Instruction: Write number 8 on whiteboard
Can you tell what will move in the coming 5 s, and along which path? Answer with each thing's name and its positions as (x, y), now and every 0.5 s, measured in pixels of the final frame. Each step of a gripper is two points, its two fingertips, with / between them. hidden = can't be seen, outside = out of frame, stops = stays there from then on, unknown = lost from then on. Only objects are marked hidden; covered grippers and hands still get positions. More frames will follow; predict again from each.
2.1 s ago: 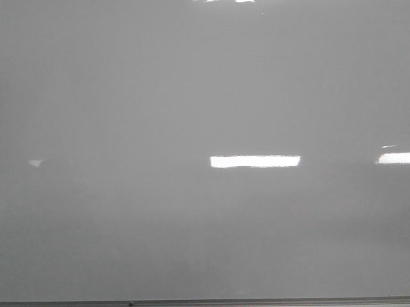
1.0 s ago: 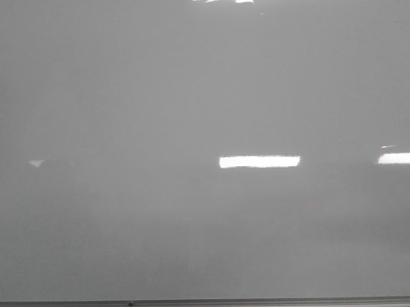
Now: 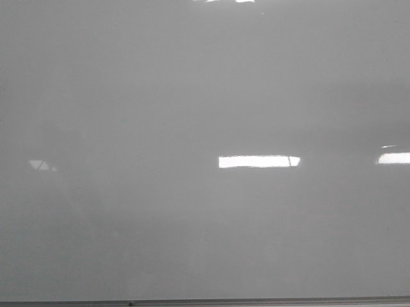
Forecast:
black whiteboard marker with taped red piece: hidden hidden hidden hidden hidden hidden hidden (75, 62) (110, 59) (109, 59) (126, 55)
robot's left gripper: outside outside outside outside outside/(12, 137) outside outside (83, 87)/(83, 91) (109, 89)/(106, 93) (109, 89)/(106, 93) (99, 73)/(95, 79)
robot's right gripper: outside outside outside outside outside outside outside (396, 47)/outside (161, 18)/(192, 24) (106, 36)/(135, 39) (103, 50)/(116, 52)

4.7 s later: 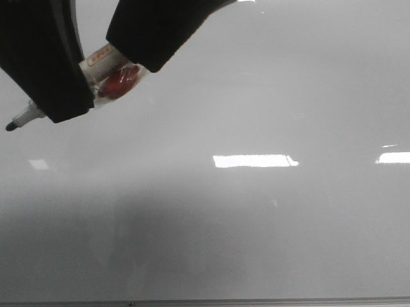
black whiteboard marker with taped red piece: (109, 59) (138, 51) (262, 59) (223, 63) (203, 81) (216, 119) (200, 143) (174, 147) (204, 92) (194, 32) (129, 24)
robot's left gripper: (108, 88)/(106, 93) (108, 56)/(104, 68) (29, 36)/(37, 41) outside outside outside outside outside outside outside outside
robot's right gripper: (106, 50)/(127, 52) (135, 47)/(146, 49) (273, 56)/(281, 57) (218, 49)/(230, 53) (195, 79)/(206, 82) (210, 112)/(220, 114) (205, 176)/(216, 175) (180, 150)/(191, 150) (223, 90)/(233, 91) (178, 56)/(189, 58) (186, 36)/(187, 29)

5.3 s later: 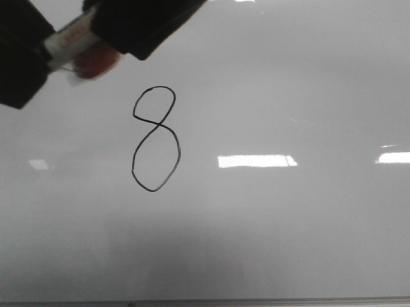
black whiteboard marker with taped red piece: (76, 37) (61, 37) (60, 36) (0, 46) hidden hidden hidden hidden hidden hidden hidden
robot's left gripper: (69, 26)/(62, 49) (75, 53)/(72, 61) (70, 56)/(68, 62) outside outside outside outside outside outside outside outside
robot's right gripper: (99, 40)/(101, 28) (70, 40)/(74, 26) (81, 6)/outside outside outside outside stops

